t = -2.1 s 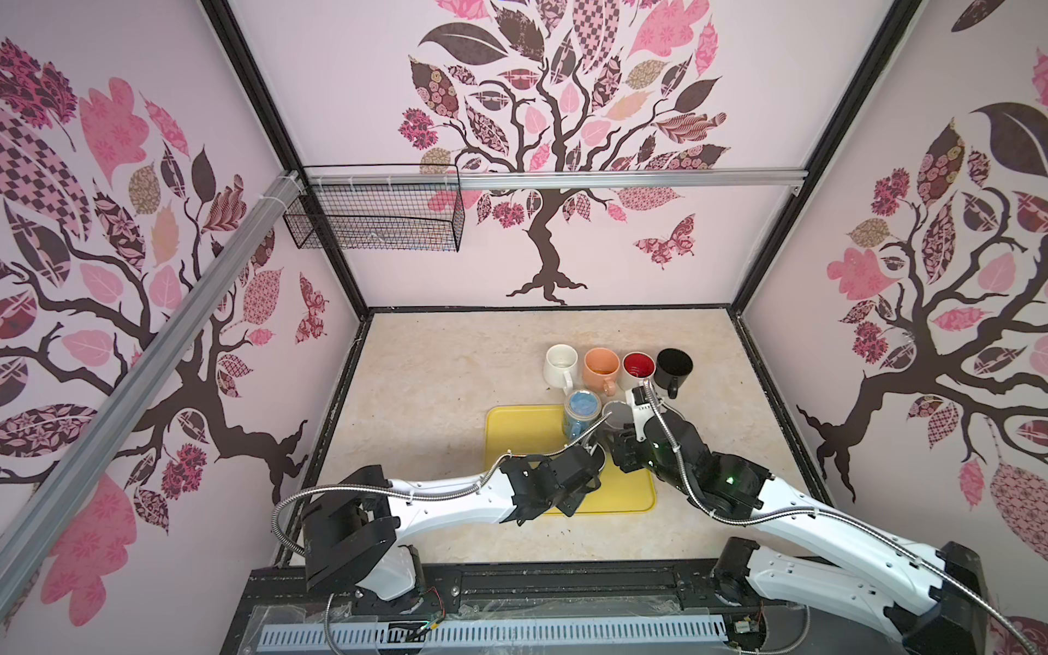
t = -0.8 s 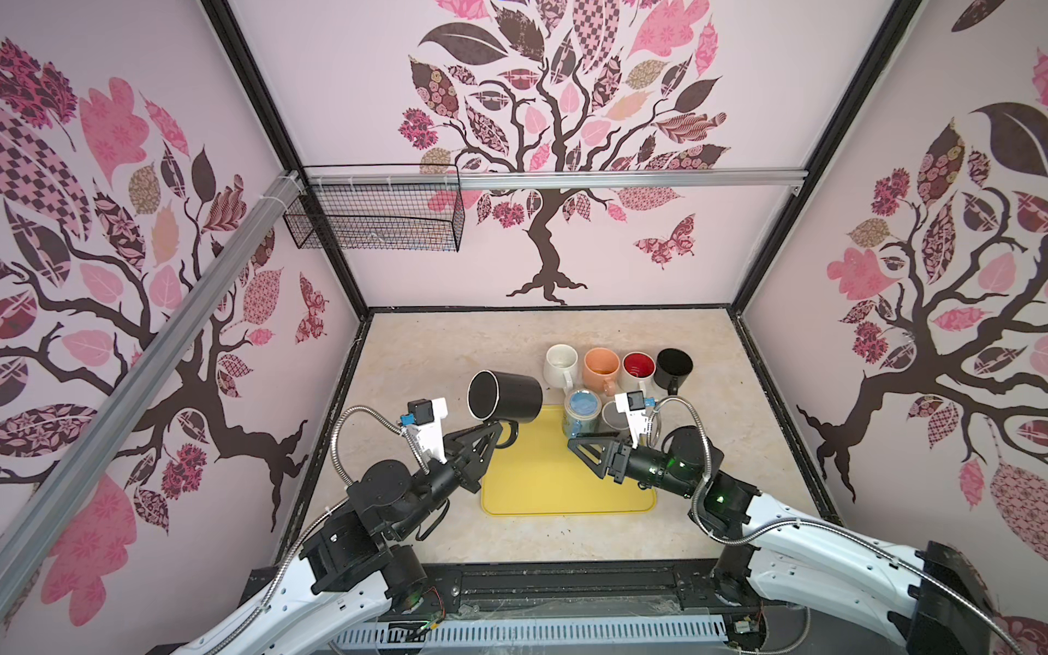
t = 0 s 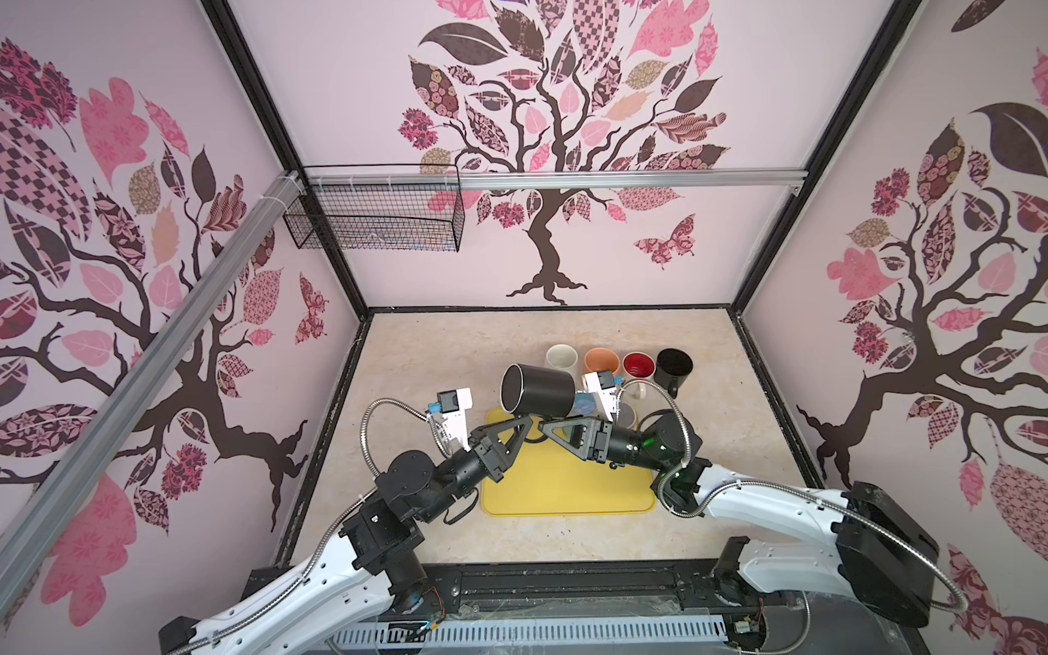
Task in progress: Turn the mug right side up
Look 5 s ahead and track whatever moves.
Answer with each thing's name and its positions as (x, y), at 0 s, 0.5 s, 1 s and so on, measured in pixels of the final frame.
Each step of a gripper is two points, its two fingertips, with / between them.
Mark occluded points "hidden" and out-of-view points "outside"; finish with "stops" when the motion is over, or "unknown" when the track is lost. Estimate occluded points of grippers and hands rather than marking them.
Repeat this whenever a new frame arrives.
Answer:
black mug: (539, 393) (535, 386) (532, 380) (532, 362) (524, 360) (529, 355) (524, 355) (527, 364) stops
left gripper: (526, 419)/(530, 424) (524, 414)/(529, 420) (522, 409)/(527, 416) (522, 426)/(530, 429) (516, 432)/(524, 434) (513, 447)/(522, 449) (508, 447)/(518, 449) (505, 450)/(515, 450) (506, 450)/(515, 451) (502, 452)/(512, 453) (496, 454)/(506, 455)
right gripper: (540, 427)/(549, 419) (535, 418)/(543, 411) (530, 408)/(537, 403) (530, 390)/(537, 385) (522, 386)/(529, 382) (529, 383)/(537, 378) (522, 383)/(532, 380) (524, 390)/(534, 387) (525, 394)/(535, 390) (522, 396)/(539, 391) (518, 398)/(544, 390)

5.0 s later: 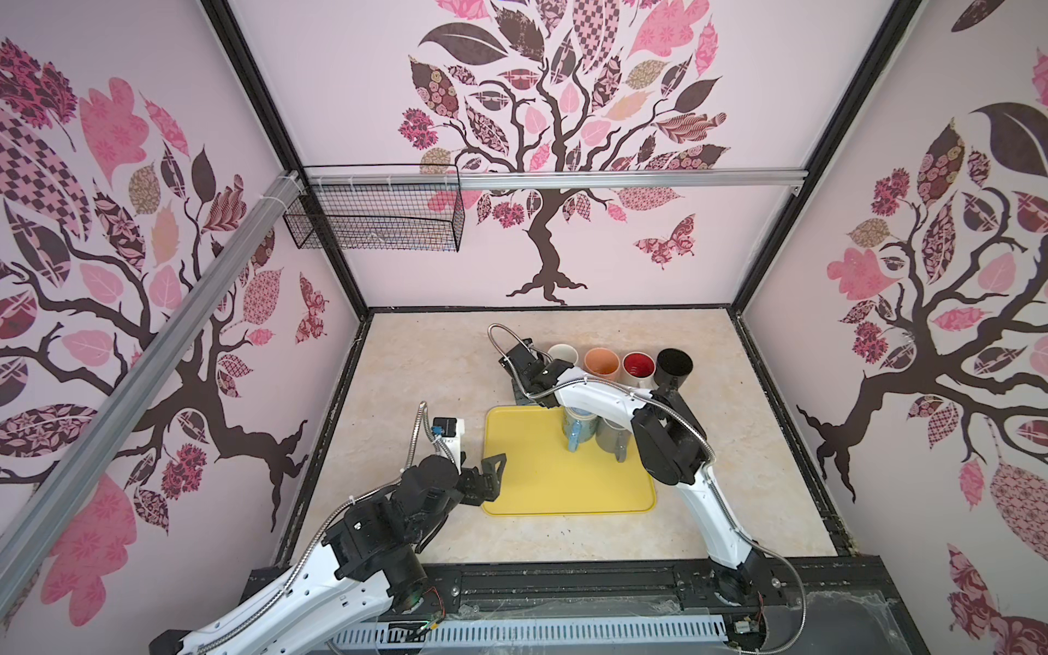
left gripper: (496, 454)/(506, 455) (495, 455)/(504, 457) (495, 455)/(504, 457) (498, 456)/(507, 458) (499, 457)/(509, 458) (499, 457)/(509, 458) (499, 457)/(509, 457) (506, 458)/(521, 460) (537, 452)/(553, 458) (570, 433)/(592, 441) (570, 438)/(589, 445)
right gripper: (518, 398)/(544, 390) (518, 398)/(544, 390) (524, 403)/(549, 393) (543, 414)/(563, 401) (547, 421)/(563, 407) (530, 422)/(545, 409) (524, 427)/(539, 414) (537, 431)/(550, 418) (583, 408)/(594, 396) (605, 409)/(615, 399) (610, 410)/(619, 401)

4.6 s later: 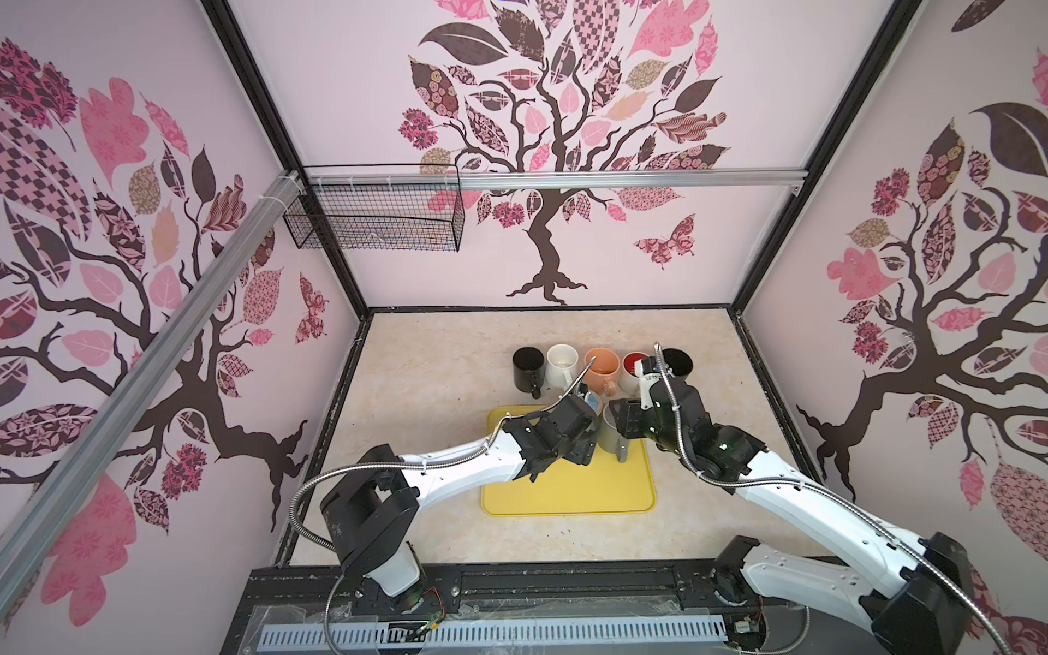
blue butterfly mug: (581, 418) (581, 418) (581, 417) (580, 416) (564, 405) (520, 390) (491, 376) (509, 373) (518, 367) stops
left gripper: (575, 431)/(598, 439) (570, 438)/(588, 445) (571, 438)/(581, 443) (571, 437)/(581, 442) (556, 427)/(566, 431) (514, 417)/(523, 421) (491, 402)/(499, 407) (509, 397)/(515, 402) stops
right gripper: (608, 409)/(617, 400) (610, 410)/(620, 400) (609, 408)/(619, 398) (605, 408)/(614, 399) (597, 409)/(606, 401) (577, 411)/(586, 403) (552, 418)/(559, 409) (539, 413)/(546, 405) (530, 401)/(537, 395) (523, 389)/(529, 384) (520, 390)/(526, 385)

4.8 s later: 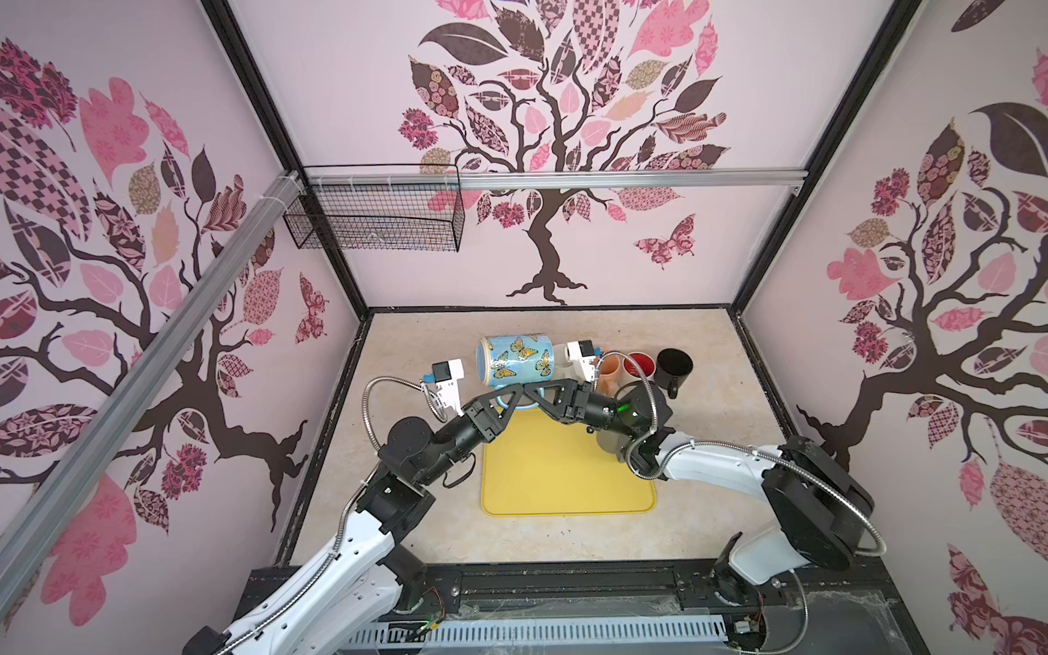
blue butterfly mug: (518, 362) (515, 369) (517, 367) (514, 359) (503, 348) (503, 332) (486, 346) (490, 362) stops
left gripper: (514, 388)/(521, 393) (509, 396)/(515, 401) (510, 394)/(517, 399) (508, 386)/(515, 391) (506, 406)/(514, 409) (491, 431)/(499, 434) (486, 444)/(495, 447) stops
right gripper: (521, 388)/(527, 383) (518, 395)/(525, 390) (520, 392)/(527, 387) (515, 385)/(522, 380) (510, 373)/(517, 368) (508, 354)/(516, 347) (485, 370)/(495, 367) (488, 383)/(498, 380) (491, 390)/(501, 387) (490, 395)/(508, 390) (486, 394)/(510, 387)

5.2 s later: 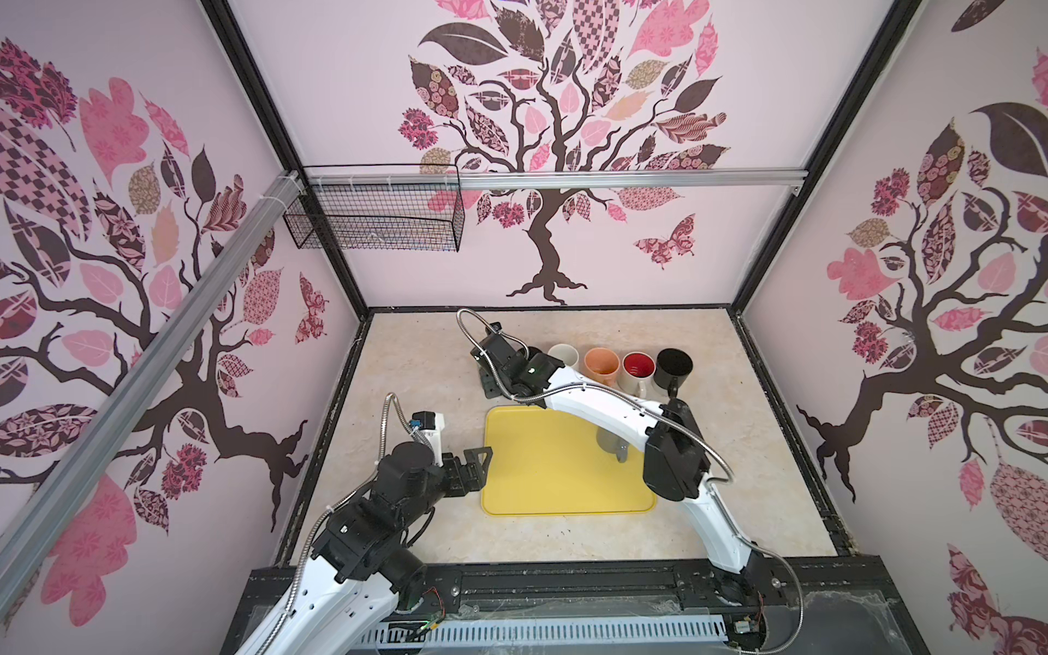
gray mug: (616, 429) (616, 429) (616, 429) (616, 429) (615, 428) (612, 425) (609, 424) (608, 424) (593, 404) (570, 385) (556, 382)
left gripper: (485, 447)/(493, 450) (502, 440)/(511, 445) (520, 433)/(528, 439) (533, 430)/(542, 435) (532, 434)/(540, 439) (530, 436)/(538, 441) (530, 439)/(537, 444) (531, 439)/(537, 444) (532, 434)/(539, 439) (529, 420)/(536, 423) (532, 411)/(539, 414)
right gripper: (485, 393)/(509, 385) (534, 418)/(558, 410) (584, 442)/(606, 435) (614, 457)/(634, 451) (613, 456)/(629, 452) (610, 453)/(620, 450) (608, 450)/(616, 447) (607, 444)/(615, 439) (596, 427)/(602, 422) (574, 408)/(580, 403) (561, 406)/(567, 401)

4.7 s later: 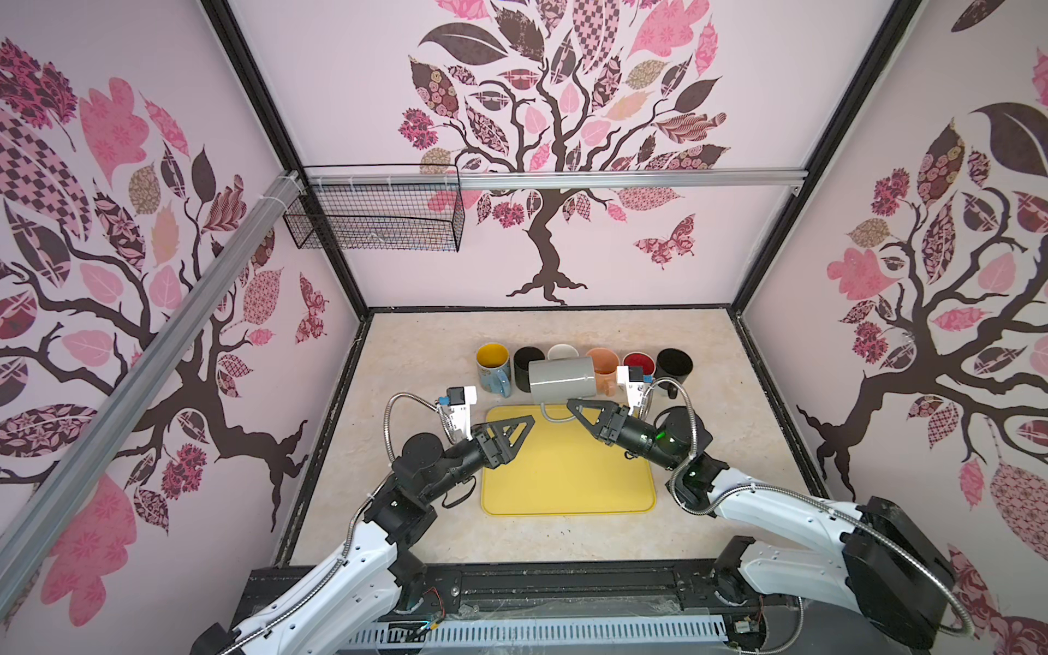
gray mug: (562, 382) (552, 382) (545, 381) (545, 381) (540, 383) (525, 388) (510, 390) (478, 372) (445, 355) (430, 346) (442, 352)
left gripper: (529, 416)/(535, 419) (535, 407)/(541, 411) (539, 402)/(546, 405) (539, 404)/(546, 407) (530, 404)/(537, 408) (518, 409)/(525, 412) (506, 410)/(514, 413) (473, 394)/(482, 397) (440, 378)/(450, 380) (426, 370)/(436, 372) (440, 374)/(450, 375)
right gripper: (567, 404)/(573, 400) (557, 406)/(564, 401) (550, 407)/(557, 402) (548, 407)/(555, 401) (540, 421)/(549, 411) (545, 431)/(554, 422) (552, 441)/(561, 432) (560, 441)/(569, 433) (568, 442)/(577, 434) stops

